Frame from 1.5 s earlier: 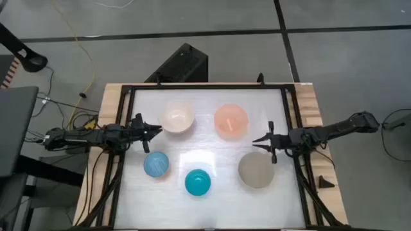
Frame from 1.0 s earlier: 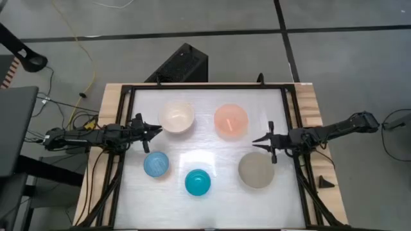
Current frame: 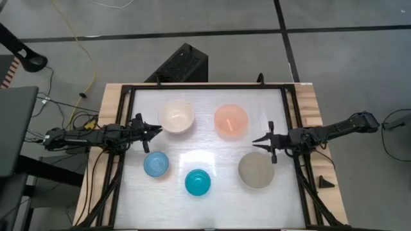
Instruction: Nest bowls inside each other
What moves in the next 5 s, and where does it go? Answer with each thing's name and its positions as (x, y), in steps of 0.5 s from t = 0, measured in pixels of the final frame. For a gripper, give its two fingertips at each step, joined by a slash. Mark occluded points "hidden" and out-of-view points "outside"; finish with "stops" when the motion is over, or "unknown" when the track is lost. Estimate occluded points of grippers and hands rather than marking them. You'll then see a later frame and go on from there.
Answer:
pink bowl: (231, 121) (231, 121) (231, 121) (231, 121) (231, 121) (231, 121) (230, 121) (229, 121) (224, 121) (205, 118) (186, 115)
robot's left gripper: (162, 127)/(162, 129) (162, 127)/(162, 129) (162, 127)/(162, 129) (162, 128)/(162, 129) (155, 112)/(156, 113) (145, 97)/(146, 98) (146, 101)/(151, 104) (148, 103)/(153, 106) (145, 110)/(150, 112) stops
robot's right gripper: (251, 145)/(251, 141) (251, 145)/(251, 141) (251, 145)/(251, 141) (250, 142)/(250, 138) (252, 114)/(253, 111) (238, 108)/(241, 105) (238, 111)/(245, 106) (238, 117)/(245, 113) (237, 113)/(238, 112) (211, 98)/(212, 98) (186, 101)/(187, 101)

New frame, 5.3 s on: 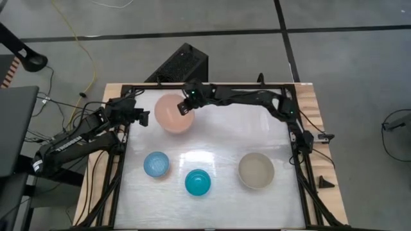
robot's left gripper: (144, 109)/(150, 111) (144, 109)/(150, 111) (144, 109)/(150, 111) (144, 109)/(150, 111) (144, 109)/(150, 111) (144, 109)/(150, 111) (144, 109)/(150, 111) (157, 99)/(162, 102) (167, 91)/(171, 94) (169, 95)/(174, 98) (164, 90)/(169, 93)
robot's right gripper: (183, 104)/(184, 103) (184, 104)/(185, 103) (185, 104)/(190, 101) (185, 98)/(191, 96) (182, 105)/(186, 103) (187, 103)/(187, 102) (190, 102)/(191, 101) (192, 99)/(193, 99) (201, 104)/(201, 104) (202, 109)/(203, 109) (237, 133)/(237, 133)

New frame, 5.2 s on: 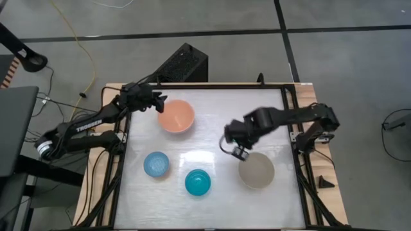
gray-beige bowl: (256, 170) (256, 170) (250, 165) (233, 152) (212, 134) (185, 110) (176, 108) (175, 111) (175, 113) stops
robot's left gripper: (163, 93)/(167, 96) (163, 95)/(167, 99) (161, 97)/(164, 100) (151, 104)/(154, 107) (148, 107)/(151, 110) stops
robot's right gripper: (243, 144)/(244, 142) (261, 160)/(266, 155) (262, 163)/(267, 158) (255, 156)/(255, 155) (213, 118)/(213, 117) (190, 96)/(191, 96) (187, 101)/(188, 100) (186, 102)/(186, 102) (186, 104)/(186, 103) (184, 105)/(187, 104) (186, 100)/(192, 96)

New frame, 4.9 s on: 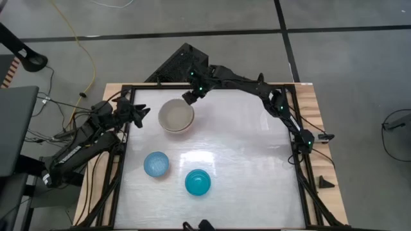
light blue bowl: (156, 164) (156, 164) (156, 164) (156, 164) (156, 164) (156, 164) (156, 164) (156, 164) (163, 156) (174, 126) (171, 110)
robot's left gripper: (146, 105)/(150, 108) (146, 106)/(150, 109) (146, 106)/(150, 109) (147, 107)/(150, 110) (150, 109)/(153, 113) (155, 133)/(155, 136) (155, 147)/(156, 152) (157, 153)/(158, 159) (162, 152)/(162, 152) (178, 109)/(178, 109) (171, 102)/(171, 103)
robot's right gripper: (187, 101)/(192, 98) (182, 112)/(186, 109) (185, 115)/(189, 112) (192, 134)/(195, 129) (192, 151)/(194, 143) (183, 141)/(186, 134) (193, 136)/(196, 128) (205, 138)/(205, 130) (213, 132)/(213, 123) (217, 115)/(219, 107) (218, 123)/(220, 114)

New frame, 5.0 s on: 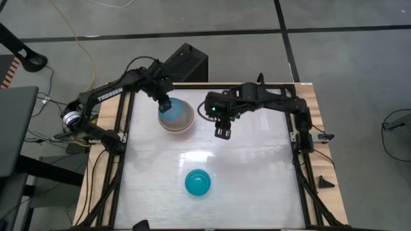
teal bowl: (198, 182) (198, 182) (198, 182) (198, 182) (198, 182) (198, 182) (198, 182) (198, 182) (198, 182) (199, 178) (203, 148)
robot's left gripper: (171, 102)/(171, 103) (168, 104)/(168, 104) (178, 106)/(178, 106) (179, 108)/(179, 109) (176, 104)/(177, 109) (170, 107)/(171, 111) (166, 124)/(166, 127) (164, 135)/(163, 138) stops
robot's right gripper: (218, 123)/(220, 114) (217, 122)/(220, 112) (217, 121)/(220, 112) (217, 122)/(220, 113) (216, 121)/(219, 112) (211, 143)/(212, 134) (202, 152)/(202, 144) (199, 174)/(200, 166) (197, 173)/(199, 165) (199, 172)/(199, 171) (207, 143)/(207, 143)

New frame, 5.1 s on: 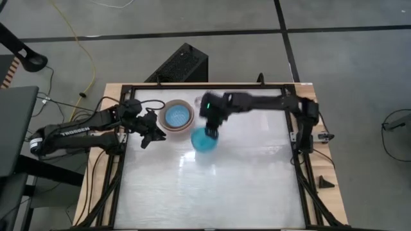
teal bowl: (204, 139) (178, 109) (175, 108) (177, 112) stops
robot's left gripper: (166, 135)/(166, 139) (172, 138)/(172, 141) (165, 139)/(165, 141) (164, 135)/(164, 136) (163, 136)/(164, 137) (166, 131)/(166, 132) (163, 121)/(163, 123) (161, 122)/(161, 123) (163, 129)/(163, 129) stops
robot's right gripper: (205, 131)/(205, 131) (183, 102)/(183, 101) (180, 101)/(180, 100) (183, 107)/(184, 106) (183, 104)/(187, 102) (205, 109)/(207, 104) (228, 119)/(228, 115) (236, 136)/(236, 135) (243, 140)/(243, 140) stops

